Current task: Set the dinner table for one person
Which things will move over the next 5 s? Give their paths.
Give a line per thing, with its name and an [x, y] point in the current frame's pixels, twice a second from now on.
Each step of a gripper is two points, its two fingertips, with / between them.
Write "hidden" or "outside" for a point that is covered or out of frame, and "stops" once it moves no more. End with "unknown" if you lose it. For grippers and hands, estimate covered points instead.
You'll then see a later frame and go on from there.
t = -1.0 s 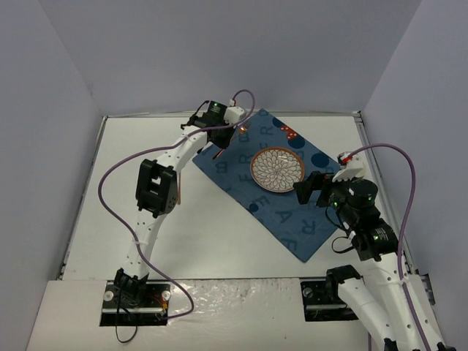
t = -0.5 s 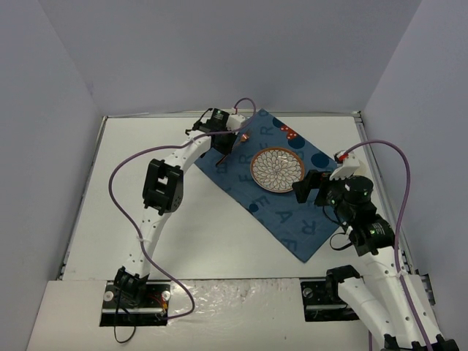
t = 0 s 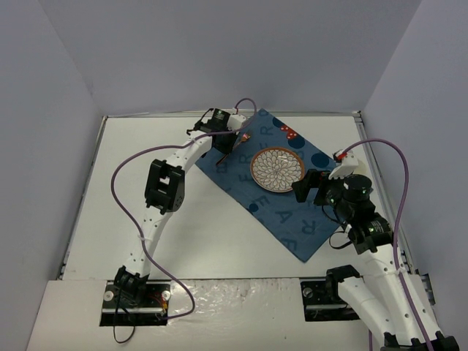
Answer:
copper spoon: hidden hidden [180, 181] [180, 181] [180, 181] [181, 182] [197, 184] [263, 184] [295, 202] [299, 211] [299, 214]
robot's left gripper: [232, 152]/[232, 152] [231, 152]/[232, 153] [215, 139]/[227, 144] [171, 167]/[186, 165] [174, 181]/[183, 179] [181, 179]/[181, 179] [193, 182]/[193, 182] [275, 181]/[275, 181] [299, 200]/[299, 200] [300, 211]/[300, 211] [300, 213]/[300, 213]
robot's right gripper: [293, 184]/[317, 182] [292, 185]/[316, 183] [293, 184]/[317, 182] [295, 185]/[319, 182] [296, 187]/[320, 183] [297, 188]/[321, 184] [298, 187]/[322, 183] [320, 185]/[349, 180] [326, 194]/[356, 188] stops

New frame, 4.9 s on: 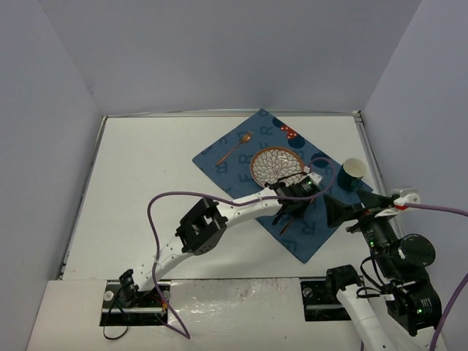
copper spoon: [298, 215] [304, 210] [305, 209] [307, 207] stops
robot's left gripper: [300, 213]/[300, 213] [306, 209]/[306, 209] [307, 208]/[307, 208] [310, 205]/[310, 205] [308, 203]/[313, 206] [300, 198]/[320, 210] [272, 175]/[297, 185] [163, 176]/[192, 176] [107, 198]/[140, 193] [95, 203]/[128, 195] [93, 203]/[126, 194]
robot's right gripper: [326, 195]/[356, 189] [330, 197]/[360, 191] [331, 198]/[361, 192] [331, 199]/[361, 193] [332, 200]/[361, 193] [336, 201]/[367, 194] [350, 206]/[385, 200] [357, 208]/[393, 204] [367, 213]/[405, 213] stops

